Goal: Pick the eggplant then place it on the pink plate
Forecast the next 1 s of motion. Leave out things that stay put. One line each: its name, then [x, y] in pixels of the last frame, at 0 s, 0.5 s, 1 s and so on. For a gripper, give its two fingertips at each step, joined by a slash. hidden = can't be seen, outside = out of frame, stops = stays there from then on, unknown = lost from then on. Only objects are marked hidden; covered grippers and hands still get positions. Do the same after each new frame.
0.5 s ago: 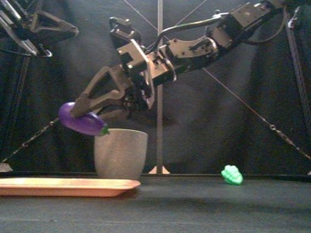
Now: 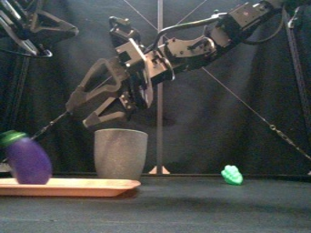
purple toy eggplant: [27, 160] [7, 169] [1, 170]
right gripper: [68, 110]/[85, 125] [137, 34]/[140, 57] [193, 7]/[187, 33]

